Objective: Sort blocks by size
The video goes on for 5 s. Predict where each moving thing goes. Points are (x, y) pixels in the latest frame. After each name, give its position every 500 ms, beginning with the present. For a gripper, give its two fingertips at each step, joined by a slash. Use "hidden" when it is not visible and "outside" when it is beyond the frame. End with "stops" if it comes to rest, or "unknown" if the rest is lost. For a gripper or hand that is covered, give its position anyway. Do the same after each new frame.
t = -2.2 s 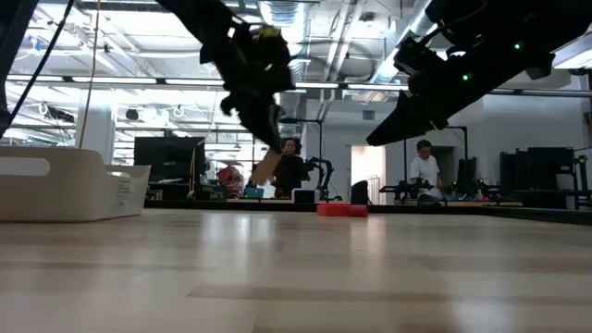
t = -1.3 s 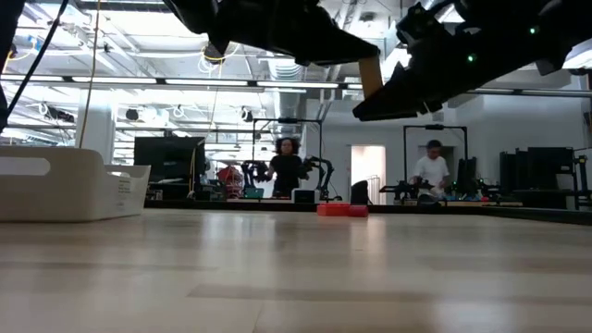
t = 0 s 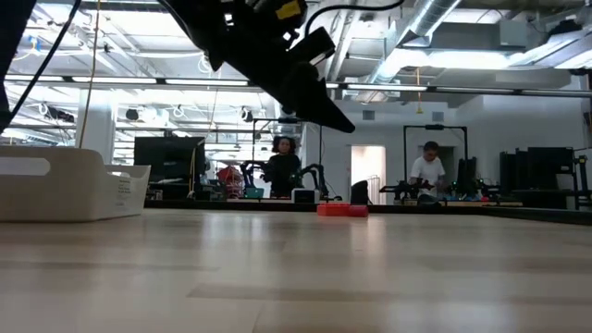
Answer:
large red-orange block: (334, 210) (334, 210) (334, 210) (333, 208) (332, 205) (360, 187) (408, 159) (439, 125) (438, 92) (441, 88) hidden
robot's left gripper: (349, 129)/(352, 130) (339, 160)/(341, 162) (339, 178)/(346, 181) (330, 202)/(339, 207) (329, 209)/(332, 213) (340, 166)/(342, 167) (408, 149)/(406, 146) (435, 135)/(433, 129) (434, 101)/(430, 90) (439, 100)/(433, 80) (419, 129)/(412, 107)
robot's right gripper: outside outside outside (590, 113)/(579, 125) (575, 105)/(562, 120) (552, 100)/(546, 110) (501, 76)/(492, 80) (475, 79)/(451, 68) (460, 95)/(436, 72) (448, 93)/(437, 83) outside

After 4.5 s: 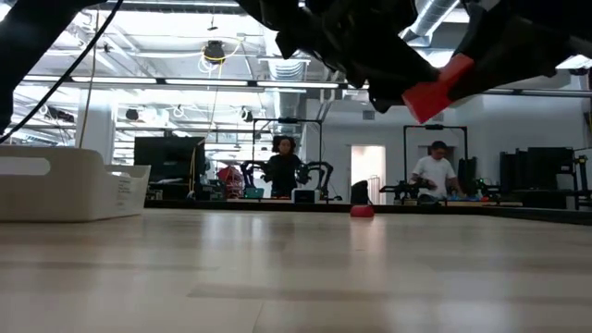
robot's left gripper: (439, 100)/(433, 80) (419, 129)/(412, 107) (391, 181)/(387, 176) (386, 184)/(382, 180) (379, 170)/(378, 174) (363, 162)/(367, 169) (369, 183)/(385, 186) (360, 198)/(375, 202) (353, 193)/(363, 198) (382, 170)/(382, 182) (372, 185)/(372, 196)
robot's right gripper: (448, 93)/(437, 83) outside outside outside outside outside outside outside outside/(583, 62) (570, 54)/(557, 67) (558, 42)/(548, 57)

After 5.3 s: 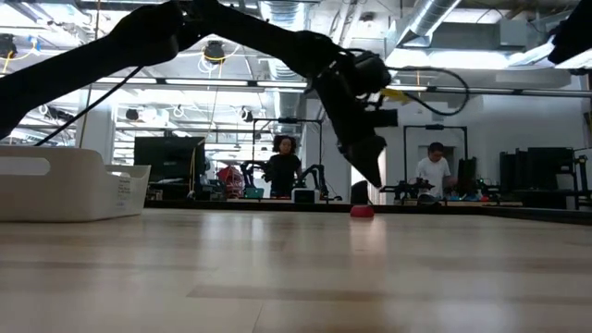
small red block: (362, 211) (362, 211) (362, 211) (362, 211) (362, 211) (364, 211) (372, 212) (374, 214) (348, 196) (304, 146) (268, 106)
robot's left gripper: (371, 181)/(376, 187) (363, 161)/(365, 162) (316, 136)/(318, 136) (274, 159)/(276, 158) (256, 183)/(257, 183) (249, 157)/(250, 155) (236, 164)/(236, 162) (236, 164)/(235, 162) (223, 167)/(223, 170) (225, 165)/(223, 166) (231, 152)/(230, 152)
robot's right gripper: (554, 42)/(547, 58) (493, 113)/(497, 113) (426, 145)/(431, 146) (383, 186)/(385, 184) (363, 202)/(363, 196) (360, 207)/(355, 202) (377, 216)/(367, 213) (383, 217)/(372, 217) (343, 216)/(327, 211) (312, 146)/(304, 146) (252, 87)/(252, 90)

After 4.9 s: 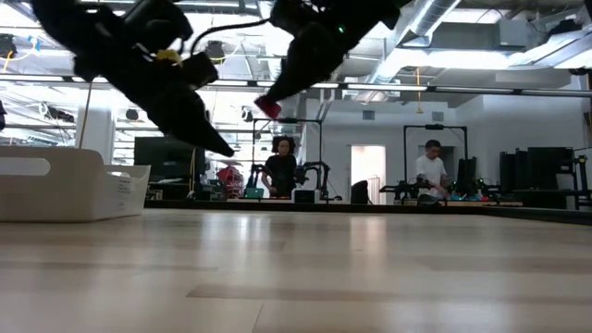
robot's left gripper: (233, 154)/(233, 154) (230, 124)/(229, 120) (237, 47)/(237, 37) (234, 28)/(235, 17) (233, 36)/(235, 28) (230, 55)/(234, 49) (164, 107)/(169, 101) (115, 154)/(121, 149) (103, 166)/(112, 158) (152, 103)/(147, 88) (154, 96)/(140, 81)
robot's right gripper: (266, 102)/(264, 104) (219, 29)/(224, 37) outside/(215, 9) (210, 3)/(217, 15) (215, 15)/(221, 25) (237, 20)/(240, 30) (332, 90)/(330, 99) (342, 106)/(338, 114) (351, 91)/(346, 100) (396, 52)/(390, 65) (447, 62)/(436, 75)

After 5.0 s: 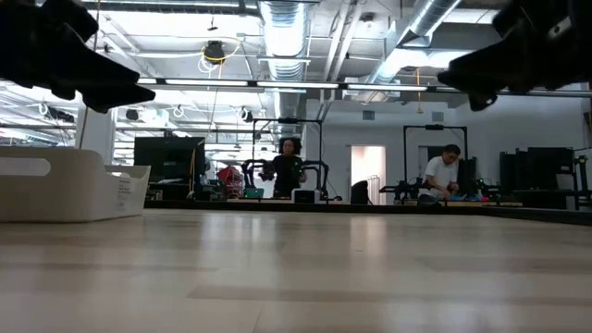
robot's left gripper: (154, 96)/(140, 81) (147, 77)/(127, 64) stops
robot's right gripper: (447, 62)/(436, 75) (465, 81)/(454, 90) (484, 76)/(470, 85) stops

